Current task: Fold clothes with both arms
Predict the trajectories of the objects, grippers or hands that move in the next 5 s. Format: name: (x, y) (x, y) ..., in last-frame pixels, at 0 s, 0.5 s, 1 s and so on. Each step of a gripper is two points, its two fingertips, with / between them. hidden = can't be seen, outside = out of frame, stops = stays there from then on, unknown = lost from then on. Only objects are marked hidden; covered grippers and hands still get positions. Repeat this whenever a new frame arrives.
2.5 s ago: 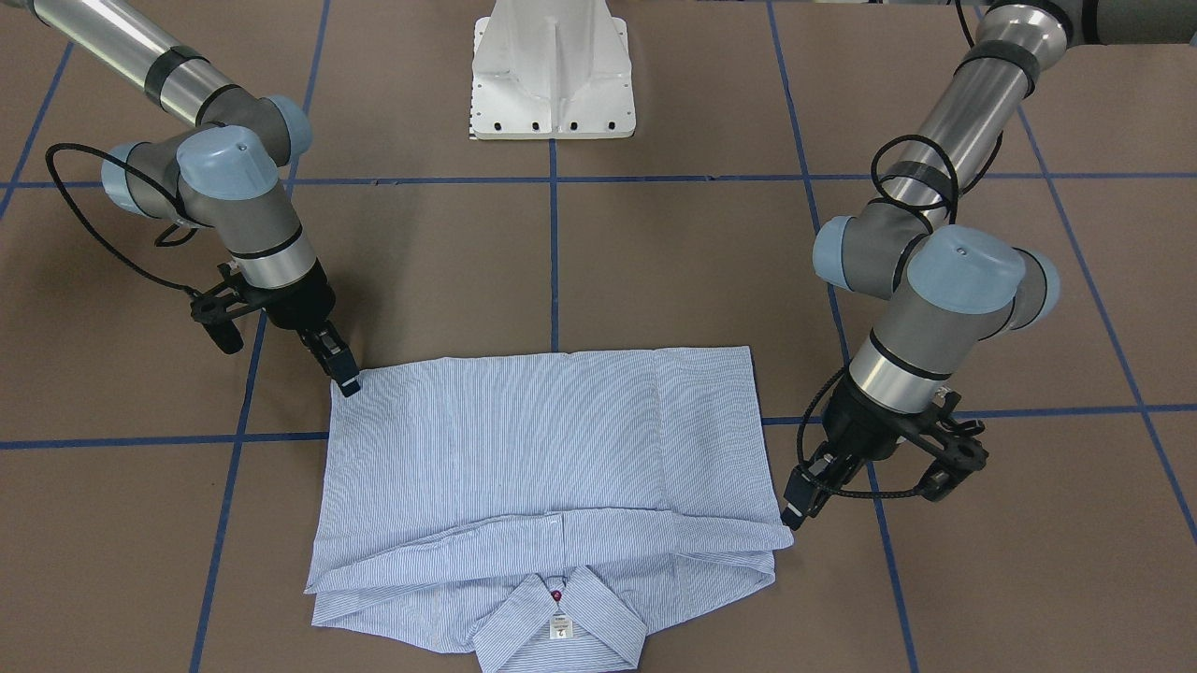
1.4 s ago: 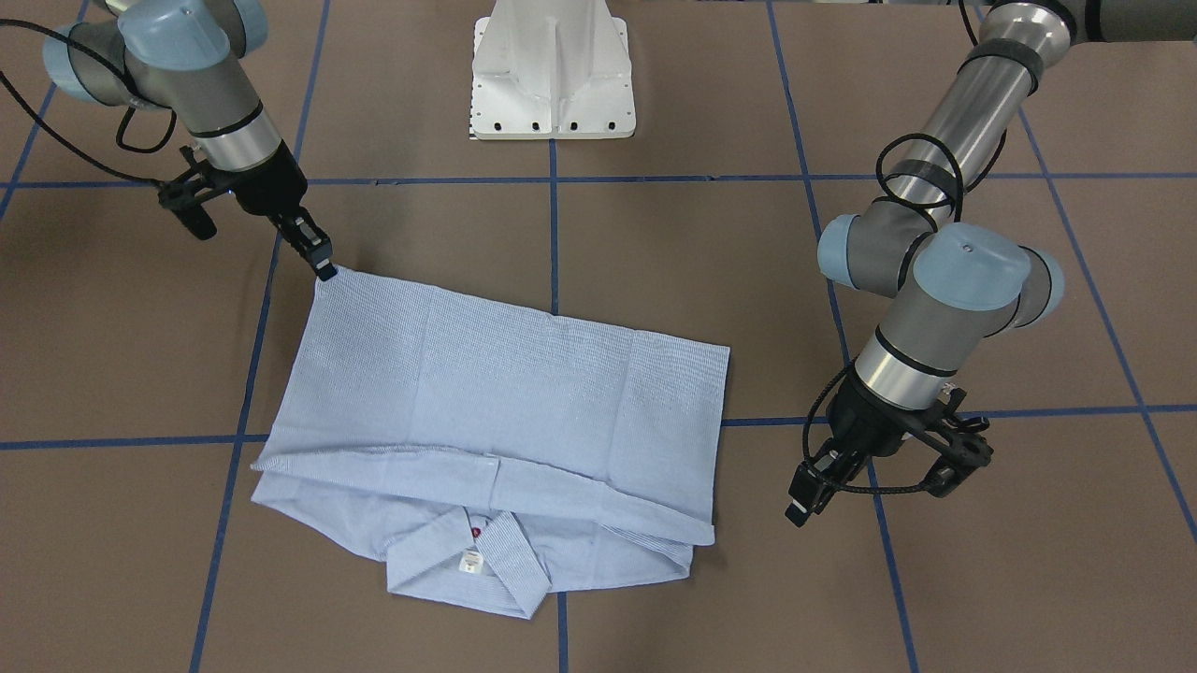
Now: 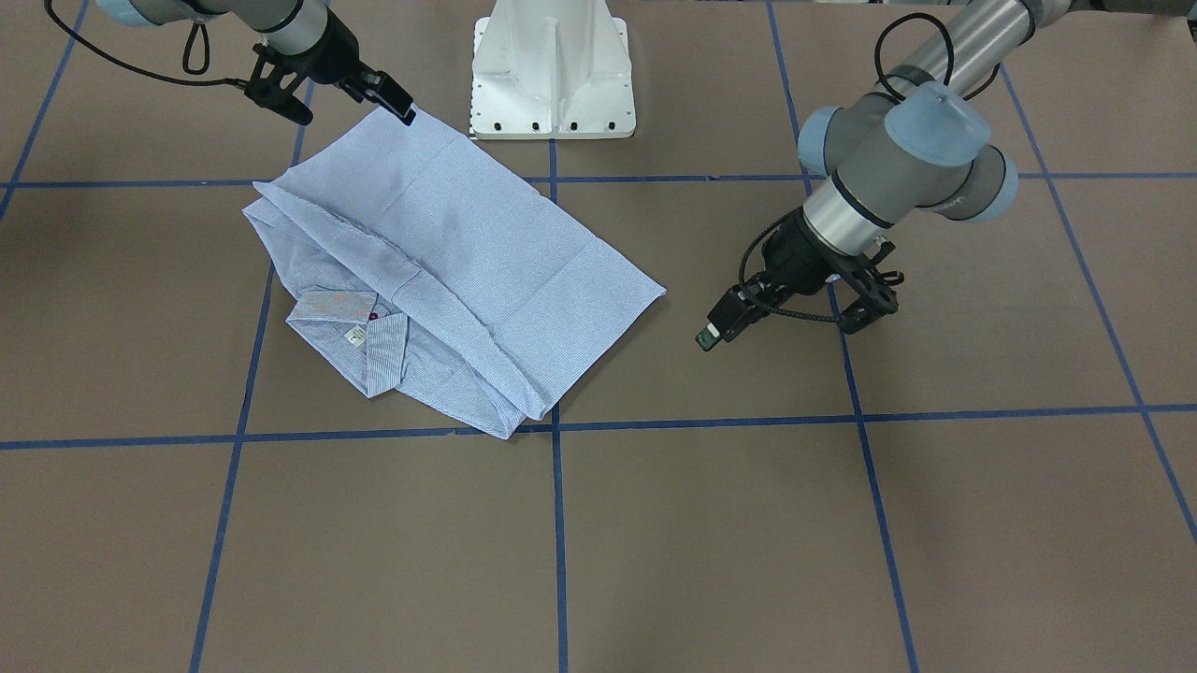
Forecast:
light blue striped shirt: (445, 279) (445, 279) (445, 279) (445, 279) (445, 279) (449, 280) (459, 285) (486, 322) (519, 372) (535, 396) (535, 396)
robot's left gripper: (721, 342)/(702, 350) (685, 279)/(662, 285) (672, 278)/(648, 283) (665, 281)/(641, 285) (659, 283)/(637, 288) (646, 289)/(641, 290) (649, 299)/(648, 299) (668, 419)/(668, 420) (670, 534)/(669, 534) (677, 556)/(659, 563) (751, 512)/(718, 517)
robot's right gripper: (411, 122)/(369, 102) (429, 214)/(387, 192) (426, 222)/(385, 200) (422, 222)/(381, 200) (420, 222)/(379, 200) (419, 221)/(378, 199) (418, 217)/(377, 195) (415, 217)/(374, 195) (415, 218)/(374, 195) (424, 225)/(383, 204) (473, 220)/(423, 203)

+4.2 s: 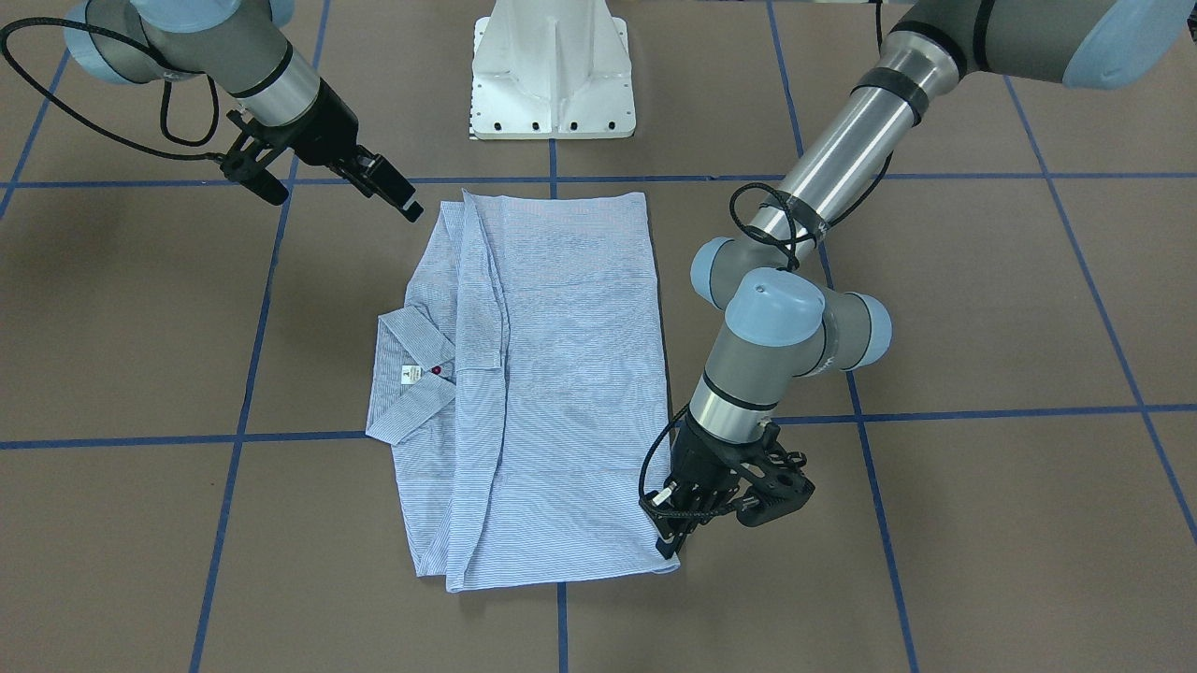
robot's left gripper: (665, 554)/(664, 554) (706, 539)/(672, 548) (790, 493)/(758, 495) (817, 479)/(785, 481) (819, 480)/(787, 481) (819, 480)/(787, 481) (824, 479)/(792, 480) (827, 477)/(795, 478) stops
robot's right gripper: (417, 218)/(376, 196) (442, 229)/(401, 209) (486, 209)/(427, 198) (492, 221)/(431, 222) (497, 240)/(439, 246) (477, 252)/(419, 259) (429, 271)/(368, 279) (394, 258)/(330, 266) (434, 273)/(368, 276) (445, 308)/(382, 312) (400, 332)/(334, 339)

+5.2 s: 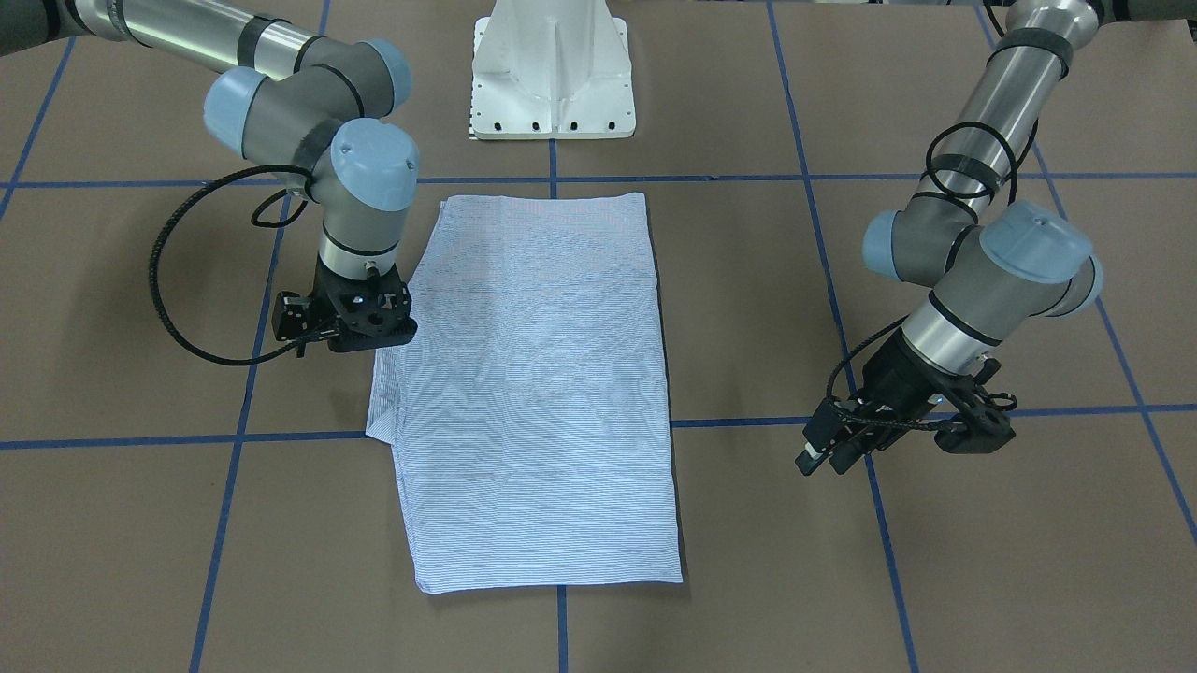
robot's left gripper: (833, 470)/(801, 471) (832, 470)/(801, 470) (834, 470)/(802, 471) (830, 469)/(798, 468) (825, 466)/(793, 464) (825, 466)/(793, 464) (825, 465)/(792, 464) (825, 465)/(792, 464) (824, 465)/(792, 464) (823, 462)/(790, 460) (824, 408)/(794, 408)
robot's right gripper: (373, 342)/(305, 351) (390, 313)/(317, 310) (474, 266)/(423, 241) (483, 253)/(451, 223) (475, 245)/(446, 214) (475, 238)/(445, 208) (470, 236)/(441, 207) (469, 234)/(446, 210) (465, 229)/(453, 217) (463, 218)/(461, 216) (460, 215)/(459, 213)

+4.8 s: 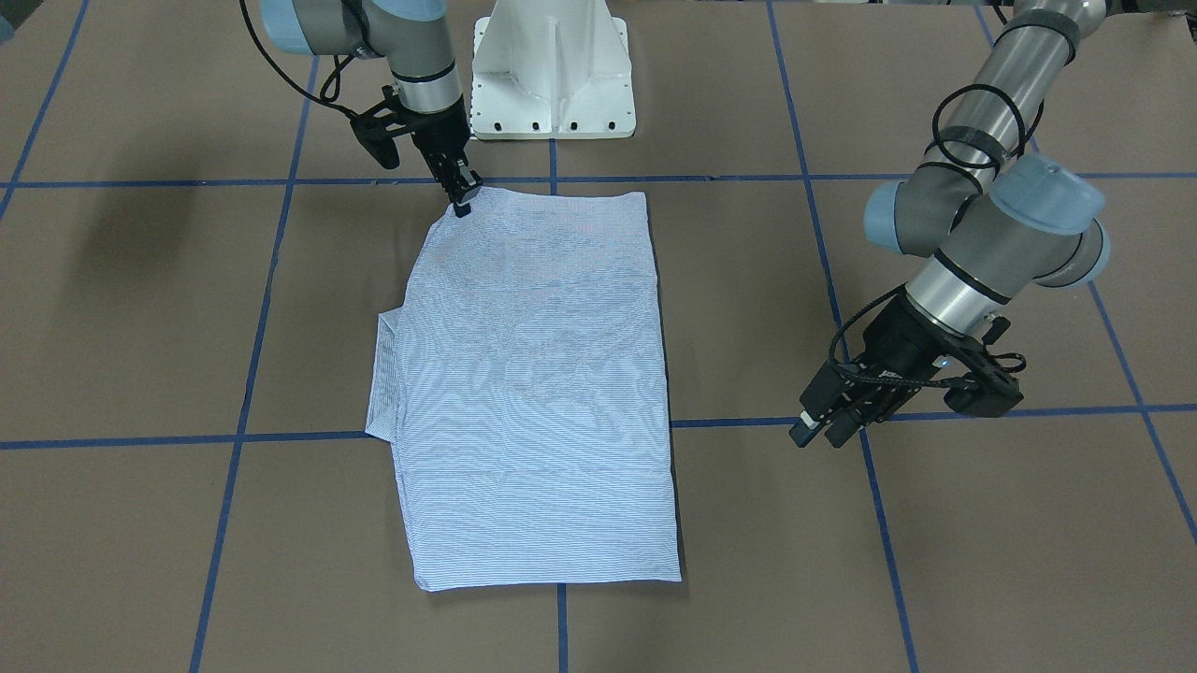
light blue striped shirt: (535, 393) (534, 391) (533, 389) (533, 389) (533, 389) (533, 389) (533, 389) (533, 389) (533, 380) (535, 350) (538, 314)
robot's left gripper: (828, 444)/(795, 443) (781, 324)/(757, 321) (700, 237)/(678, 235) (671, 202)/(638, 199) (657, 194)/(628, 193) (641, 194)/(613, 194) (634, 196)/(611, 196) (625, 197)/(616, 197) (620, 189)/(619, 189) (616, 143)/(616, 143) (612, 106)/(611, 106)
robot's right gripper: (463, 216)/(461, 214) (457, 214)/(456, 212) (456, 214)/(455, 212) (456, 214)/(454, 212) (456, 213)/(454, 212) (456, 213)/(454, 212) (456, 212)/(455, 211) (456, 212)/(454, 211) (454, 209)/(453, 208) (455, 185)/(454, 183) (450, 141)/(449, 139)

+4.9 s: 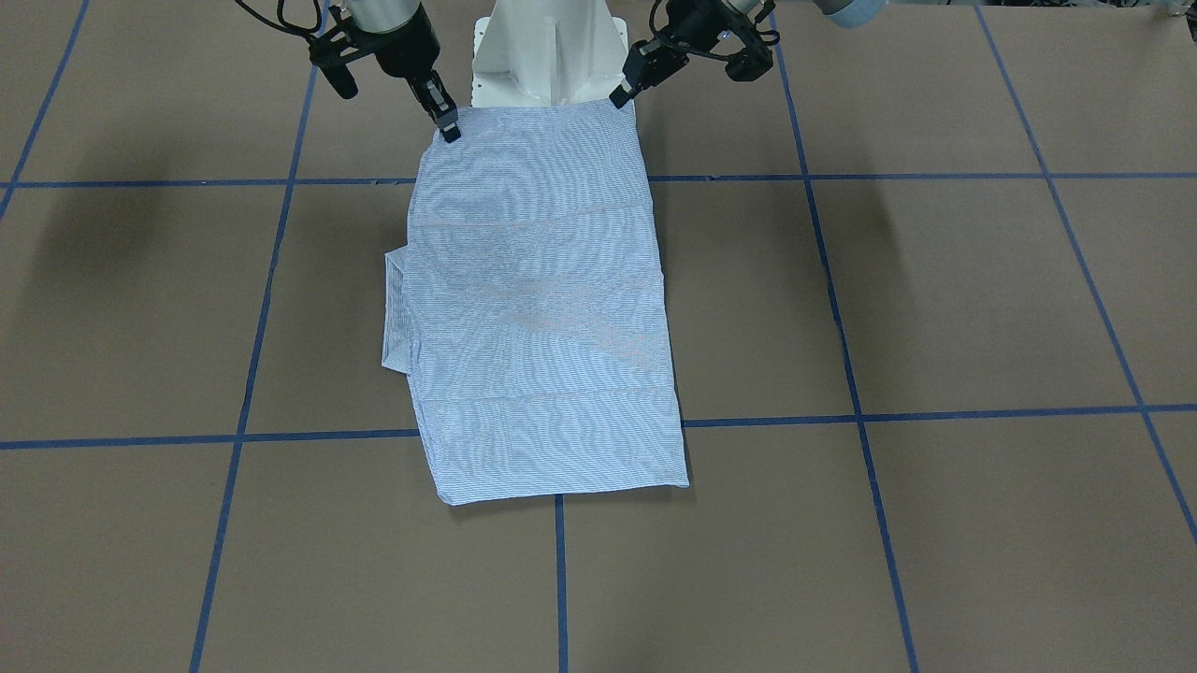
light blue striped shirt: (539, 310) (537, 336) (536, 361) (546, 379) (555, 399) (560, 425) (566, 451) (568, 466) stops
robot's left gripper: (613, 107)/(612, 107) (619, 140)/(618, 140) (638, 236)/(638, 236) (648, 319)/(648, 319) (656, 388)/(655, 389) (684, 434)/(684, 435) (693, 458)/(693, 458) (712, 486)/(711, 487) (748, 499)/(733, 519) (747, 479)/(729, 496) (805, 402)/(779, 403)
robot's right gripper: (453, 141)/(452, 139) (427, 190)/(427, 188) (430, 282)/(429, 279) (441, 366)/(440, 362) (461, 430)/(460, 426) (473, 467)/(472, 463) (483, 502)/(482, 498) (486, 536)/(481, 523) (482, 587)/(457, 524) (461, 546)/(427, 482) (386, 528)/(339, 479)

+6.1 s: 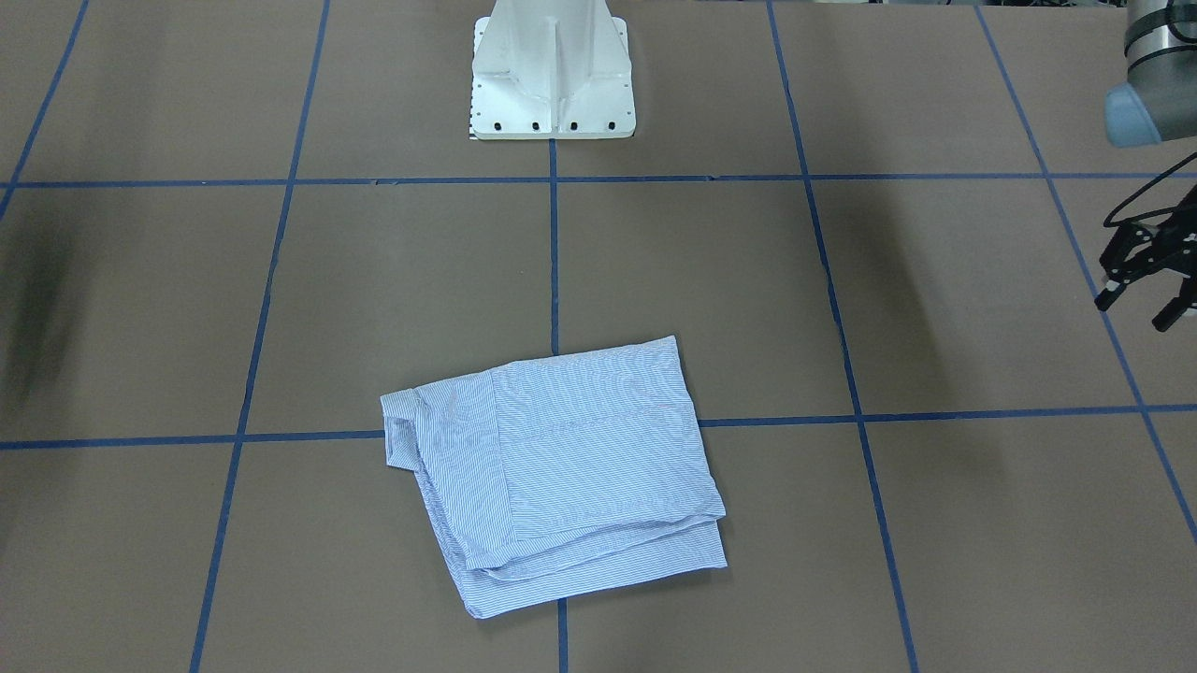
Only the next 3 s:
robot's left gripper: (1147, 329)/(1096, 311) outside outside outside outside stops

